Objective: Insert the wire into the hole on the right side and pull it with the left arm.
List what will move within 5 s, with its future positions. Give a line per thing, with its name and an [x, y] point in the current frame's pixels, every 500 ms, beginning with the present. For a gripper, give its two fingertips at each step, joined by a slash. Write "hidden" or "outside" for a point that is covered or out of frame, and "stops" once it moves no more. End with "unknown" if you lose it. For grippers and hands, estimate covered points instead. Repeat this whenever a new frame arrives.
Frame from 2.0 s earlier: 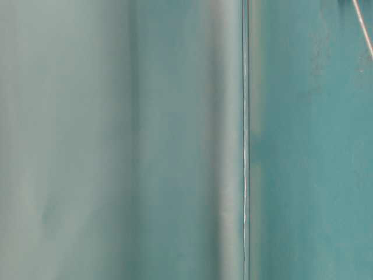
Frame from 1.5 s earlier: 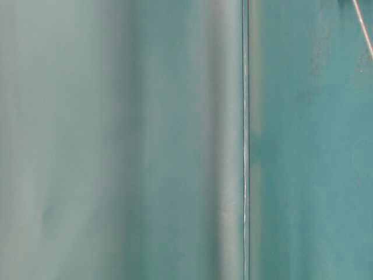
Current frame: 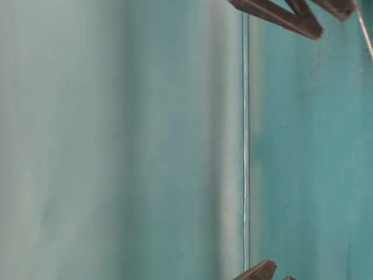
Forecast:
thin white wire: [363, 28] [363, 28] [363, 28] [363, 31] [365, 45] [336, 53] [300, 53] [269, 45] [269, 41] [308, 40] [346, 39]
left gripper: [272, 262]/[291, 278] [272, 262]/[291, 278] [272, 262]/[291, 278] [272, 262]/[291, 278] [272, 262]/[291, 278] [271, 260]/[292, 277] [271, 254]/[292, 270] [271, 244]/[291, 260] [285, 234]/[303, 252] [318, 222]/[333, 244] [352, 210]/[362, 237]
right gripper: [319, 36]/[347, 16] [338, 44]/[367, 27] [345, 54]/[372, 41] [355, 61]/[372, 54] [361, 62]/[369, 58] [332, 59]/[338, 56] [295, 48]/[301, 45] [265, 33]/[271, 29] [249, 24]/[255, 20] outside outside

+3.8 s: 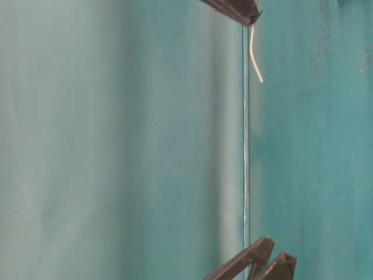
thin white wire: [252, 41] [291, 40] [329, 40] [360, 39] hidden hidden hidden hidden hidden hidden hidden
left gripper: [270, 239]/[290, 255] [304, 227]/[320, 248] [337, 215]/[349, 240] [367, 205]/[372, 235] [372, 196]/[372, 229] stops
right gripper: [249, 24]/[255, 20] outside outside outside outside outside outside outside outside outside [372, 29]/[372, 26]

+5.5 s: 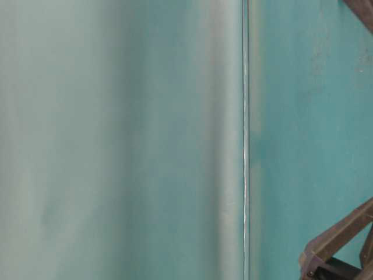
left gripper: [372, 193]/[372, 229] [372, 193]/[372, 229] [372, 191]/[372, 226] [372, 181]/[372, 207] [372, 174]/[372, 195] [372, 180]/[372, 191] [372, 184]/[372, 189] [372, 183]/[372, 188] [372, 192]/[372, 197] [372, 208]/[372, 213] outside
right gripper: [372, 51]/[372, 48] [372, 66]/[372, 62] [372, 77]/[372, 74] [372, 78]/[372, 74] [372, 78]/[372, 74] [372, 78]/[372, 74] [372, 78]/[372, 74] [372, 88]/[372, 76] [372, 94]/[372, 68] [371, 64]/[372, 44] [367, 50]/[372, 35]

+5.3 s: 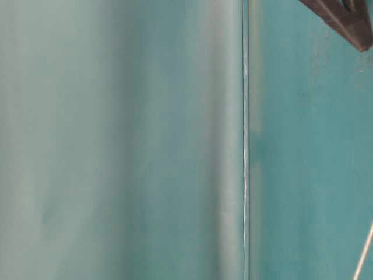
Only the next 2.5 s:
right gripper: [365, 49]/[372, 34] [365, 49]/[372, 34] [365, 50]/[372, 35] [363, 52]/[372, 37] [323, 49]/[350, 37] [283, 45]/[327, 36]

